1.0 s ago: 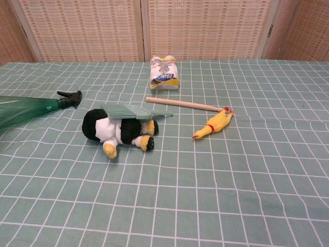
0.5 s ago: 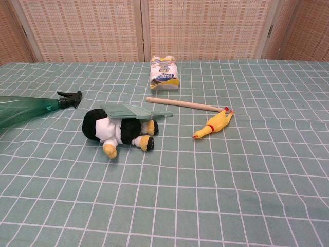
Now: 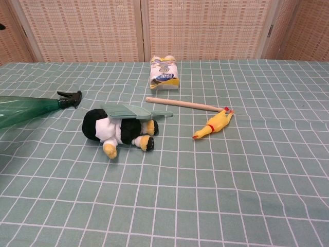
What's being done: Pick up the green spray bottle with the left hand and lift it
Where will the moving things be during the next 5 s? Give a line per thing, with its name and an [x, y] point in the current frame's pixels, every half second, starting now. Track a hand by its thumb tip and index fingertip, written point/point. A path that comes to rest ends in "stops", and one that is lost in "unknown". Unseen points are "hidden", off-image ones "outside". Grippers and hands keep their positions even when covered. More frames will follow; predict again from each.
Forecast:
green spray bottle: [25, 109] [25, 109] [25, 109] [25, 109] [25, 109] [25, 108] [31, 97] [44, 72] [60, 39] [63, 34] [66, 47]
left robot hand: [0, 64]/[5, 27] [57, 94]/[64, 60] [56, 103]/[59, 73] [52, 109]/[55, 81] [47, 113]/[51, 88] [44, 115]/[48, 93] [50, 98]/[50, 77] [64, 63]/[58, 45] [67, 17]/[56, 11] [63, 7]/[50, 0] [64, 20]/[50, 8]

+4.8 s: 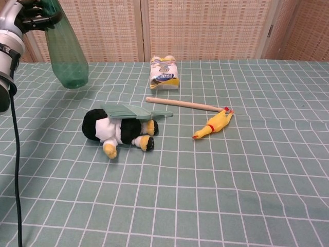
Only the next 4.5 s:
green spray bottle: [64, 42] [69, 55] [71, 61] [72, 62] [75, 62] [78, 63] stops
left robot hand: [61, 14]/[47, 1] [68, 29]/[54, 19] [71, 37]/[52, 18] [71, 39]/[54, 8] [76, 46]/[63, 8] [83, 57]/[74, 18] [88, 65]/[78, 29] [86, 64]/[79, 29] [77, 58]/[67, 21] [15, 52]/[12, 19]

